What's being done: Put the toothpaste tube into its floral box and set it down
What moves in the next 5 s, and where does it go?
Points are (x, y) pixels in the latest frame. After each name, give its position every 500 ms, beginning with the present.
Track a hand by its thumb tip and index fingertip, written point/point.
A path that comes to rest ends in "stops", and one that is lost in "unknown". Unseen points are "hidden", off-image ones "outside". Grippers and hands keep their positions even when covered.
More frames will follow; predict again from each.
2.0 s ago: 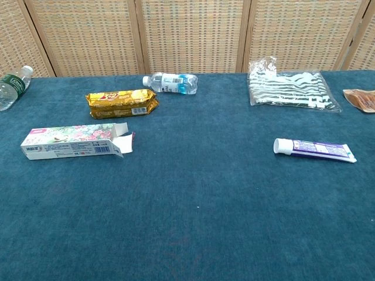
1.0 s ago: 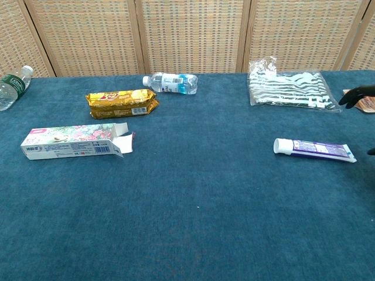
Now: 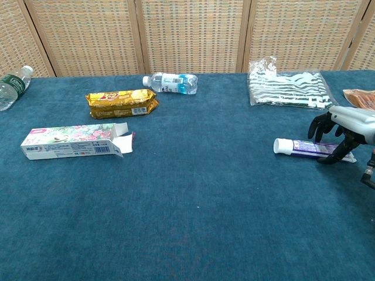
purple and white toothpaste tube: (314, 150) (316, 150) (320, 143) (337, 127) (351, 122) (357, 117) (363, 112) (368, 103) (369, 89) (365, 79) (365, 74)
floral toothpaste box: (74, 141) (74, 141) (74, 141) (74, 141) (74, 141) (73, 141) (77, 134) (116, 99) (187, 80) (217, 81) (235, 85)
left robot hand: outside outside outside (11, 119)/(23, 70) (65, 142)/(88, 99) (80, 151)/(103, 114) (86, 144)/(103, 116) (120, 111)/(142, 80) (186, 92)/(216, 61) (217, 93)/(247, 64) (236, 97)/(264, 67)
right robot hand: (318, 160)/(309, 138) (320, 159)/(315, 142) (324, 152)/(321, 135) (342, 137)/(338, 119) (359, 132)/(355, 114) (365, 127)/(361, 109) (371, 122)/(368, 104) (374, 112)/(374, 92) (374, 98)/(374, 77) (374, 87)/(372, 67) (374, 82)/(373, 61)

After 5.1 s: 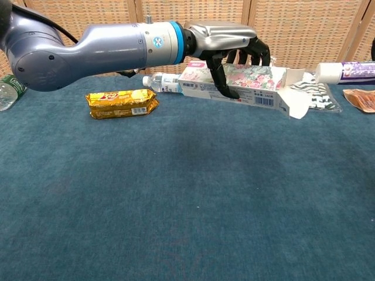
purple and white toothpaste tube: (366, 73) (364, 76) (353, 74) (349, 79) (340, 77) (332, 76) (330, 71) (328, 68) hidden hidden hidden
floral toothpaste box: (238, 85) (246, 83) (257, 84) (259, 81) (263, 82) (275, 81) (282, 85) (294, 82) (280, 79) (223, 92) (148, 125)
left robot hand: (239, 97)/(267, 67) (247, 95)/(271, 64) (258, 97)/(283, 64) (260, 93)/(284, 61) (264, 94)/(288, 62) (277, 94)/(299, 60) (287, 97)/(305, 59) (303, 85)/(305, 51) (286, 81)/(287, 48) (226, 102)/(239, 66) (152, 135)/(172, 108)
right robot hand: (374, 82)/(374, 61) (374, 85)/(372, 64) (366, 83)/(360, 62) (360, 88)/(354, 68) (351, 85)/(346, 66) (339, 86)/(334, 67) (339, 78)/(333, 62) (356, 82)/(335, 49) outside outside outside

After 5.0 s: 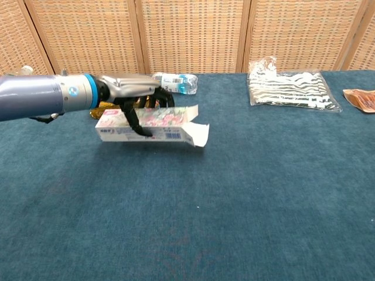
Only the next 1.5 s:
floral toothpaste box: (148, 125) (148, 143) stops
left robot hand: (152, 135)/(172, 108) (143, 141)/(176, 93) (116, 97)/(145, 37) outside

